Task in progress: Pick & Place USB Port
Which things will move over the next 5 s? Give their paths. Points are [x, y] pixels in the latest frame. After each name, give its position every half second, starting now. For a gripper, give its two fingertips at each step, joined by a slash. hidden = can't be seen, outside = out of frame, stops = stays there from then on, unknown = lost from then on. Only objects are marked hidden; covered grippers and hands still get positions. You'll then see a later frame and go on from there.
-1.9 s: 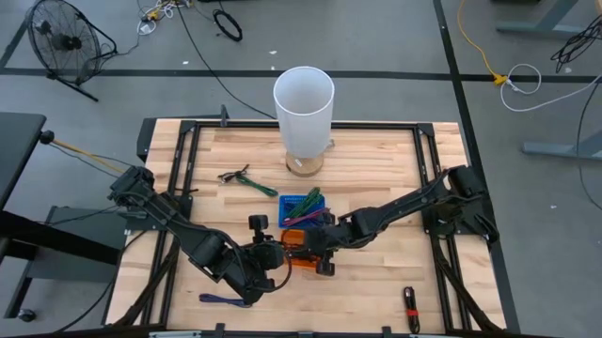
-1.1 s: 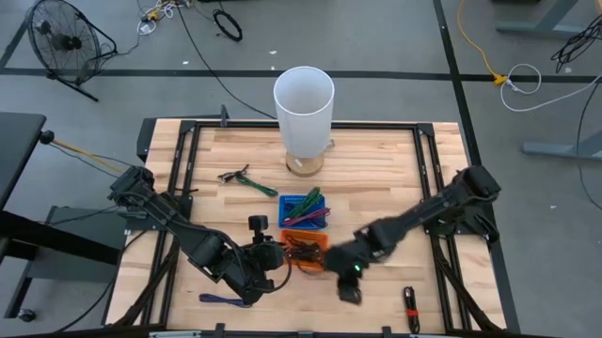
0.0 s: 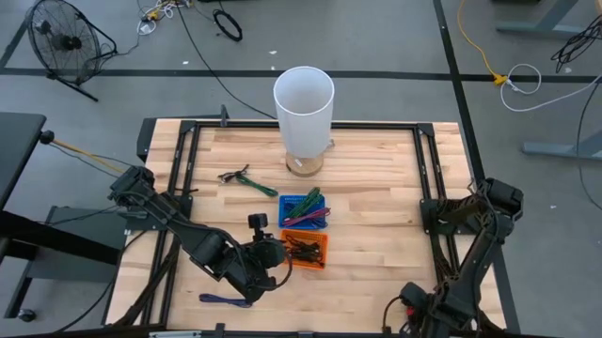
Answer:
black cable with red strap: [411, 309] [411, 309] hidden hidden hidden hidden hidden [305, 247] [302, 247] [301, 251] [300, 252]
robot's left gripper: [287, 242]/[287, 246] [287, 241]/[287, 245] [287, 241]/[287, 245] [287, 241]/[287, 246] [287, 241]/[288, 246] [287, 241]/[288, 246] [287, 241]/[288, 246] [287, 242]/[287, 246] [286, 242]/[287, 246] [286, 242]/[287, 246] [272, 258]/[272, 263]
robot's right gripper: [419, 321]/[421, 319] [417, 323]/[422, 317] [411, 318]/[418, 309] [410, 315]/[418, 307] [408, 313]/[414, 306] [392, 293]/[393, 291] [335, 261]/[335, 259] [312, 253]/[312, 251] [309, 249]/[309, 248] [309, 248]/[310, 238] [304, 258]/[304, 247]

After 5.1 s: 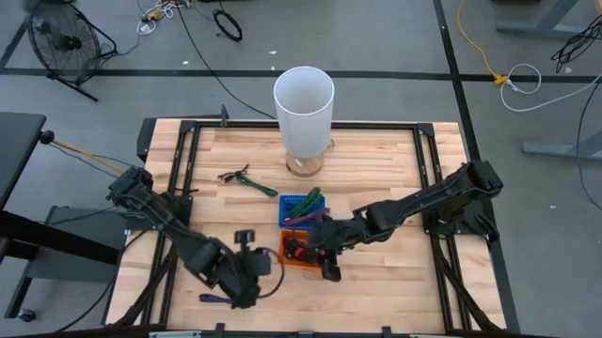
purple cable bundle: [225, 300] [225, 300] [225, 300] [225, 294] [237, 279] [258, 254] [284, 220] [300, 203] [304, 199] [305, 204] [305, 206]
robot's left gripper: [263, 266]/[263, 271] [234, 301]/[234, 305] [225, 299]/[226, 308] [223, 294]/[224, 305] [226, 295]/[226, 297] [259, 250]/[259, 251] [294, 226]/[294, 227] [305, 203]/[305, 204] [301, 202]/[302, 204] [299, 200]/[303, 206] [265, 187]/[267, 192]
robot's right gripper: [306, 262]/[306, 252] [319, 299]/[316, 288] [320, 301]/[317, 290] [320, 300]/[317, 289] [320, 300]/[317, 289] [321, 299]/[318, 289] [322, 300]/[319, 289] [322, 300]/[319, 289] [321, 297]/[318, 286] [322, 296]/[319, 286] [327, 292]/[325, 282]

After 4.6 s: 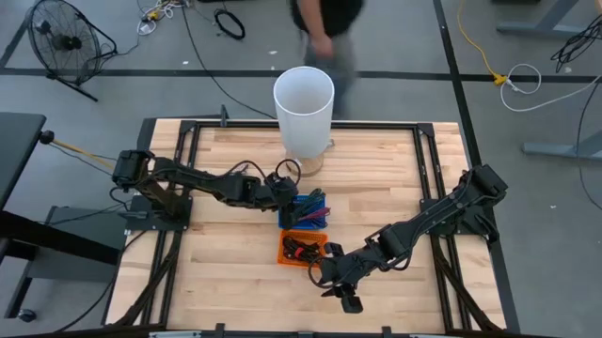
green cable bundle: hidden hidden hidden [255, 186] [248, 191] [240, 195] [234, 197] stops
small black cable: [233, 175] [233, 175] [233, 175] [233, 175] [233, 176] [233, 176] [236, 176] hidden hidden [301, 248] [302, 250]
robot's left gripper: [298, 199]/[301, 205] [262, 182]/[264, 187] [247, 170]/[250, 175] [239, 168]/[245, 175] [231, 173]/[236, 179] [233, 176]/[233, 176] [236, 178]/[236, 178] [259, 220]/[259, 221] [293, 251]/[293, 252] [295, 252]/[295, 253] [295, 247]/[295, 254]
robot's right gripper: [322, 296]/[320, 285] [328, 291]/[326, 280] [337, 284]/[335, 274] [337, 279]/[335, 270] stops

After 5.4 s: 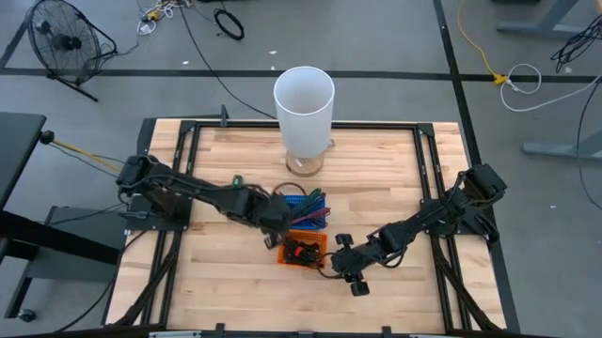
green cable bundle: [234, 197] [234, 197] [234, 197] [234, 196] [240, 193] [264, 198] [289, 203] [309, 207] stops
robot's left gripper: [275, 217]/[277, 222] [240, 200]/[244, 204] [236, 205]/[241, 207] [233, 206]/[238, 209] [244, 204]/[245, 204] [294, 216]/[294, 216] [299, 218]/[300, 219] [300, 216]/[300, 216] [298, 214]/[301, 218] [310, 212]/[312, 220] [307, 188]/[310, 196]
robot's right gripper: [336, 278]/[333, 269] [335, 278]/[333, 269] [335, 278]/[333, 269] [335, 278]/[333, 269] [335, 278]/[332, 269] [335, 278]/[332, 269] [335, 278]/[332, 269] [335, 278]/[332, 268] [335, 278]/[332, 268] [333, 277]/[330, 268] [335, 241]/[334, 230]

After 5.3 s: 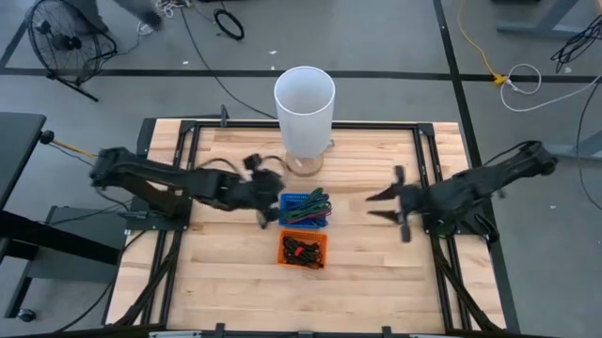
robot's left gripper: [284, 177]/[287, 185] [252, 186]/[253, 194] [243, 199]/[242, 207] [243, 206]/[242, 215] [244, 207]/[242, 214] [240, 205]/[238, 212] [232, 192]/[231, 199] [233, 187]/[232, 194] [233, 181]/[233, 188] stops
robot's right gripper: [365, 213]/[364, 202] [391, 196]/[391, 186] [392, 204]/[391, 194] [383, 216]/[381, 206] [382, 218]/[380, 209] [381, 199]/[380, 190] [382, 171]/[385, 164] [381, 176]/[383, 169] [380, 177]/[382, 170] [378, 185]/[379, 178] [379, 185]/[380, 178]

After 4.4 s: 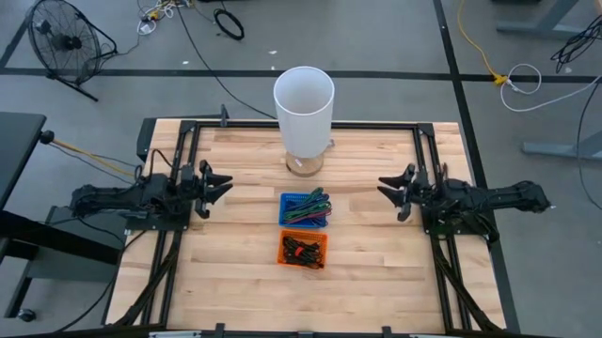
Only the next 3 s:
robot's left gripper: [233, 178]/[233, 185] [233, 178]/[233, 185] [233, 178]/[233, 185] [233, 178]/[233, 185] [234, 211]/[231, 219] stops
robot's right gripper: [377, 187]/[378, 179] [379, 184]/[380, 177] [375, 210]/[374, 201] stops

